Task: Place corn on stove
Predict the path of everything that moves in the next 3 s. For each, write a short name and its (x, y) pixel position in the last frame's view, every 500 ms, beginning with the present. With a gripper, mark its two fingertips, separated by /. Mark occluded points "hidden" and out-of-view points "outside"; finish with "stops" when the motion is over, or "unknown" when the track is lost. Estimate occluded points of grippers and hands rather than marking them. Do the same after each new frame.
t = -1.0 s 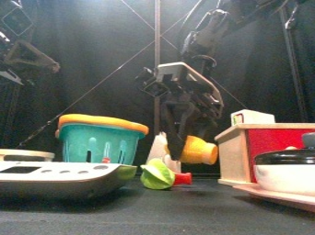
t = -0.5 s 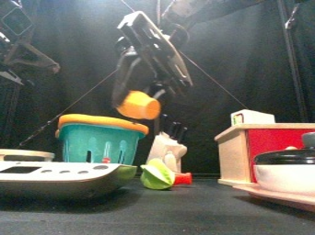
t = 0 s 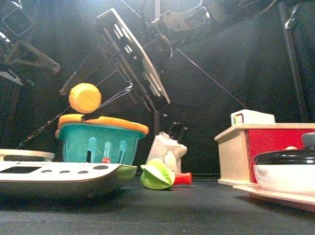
yellow toy corn: (85, 98) (101, 119) (89, 123) (65, 123) (72, 134) (74, 145) (75, 148)
right gripper: (62, 93)/(83, 119) (80, 119)/(103, 139) (73, 118)/(95, 141) (52, 112)/(75, 145) (57, 124)/(82, 155) (57, 138)/(88, 163) (57, 141)/(90, 164)

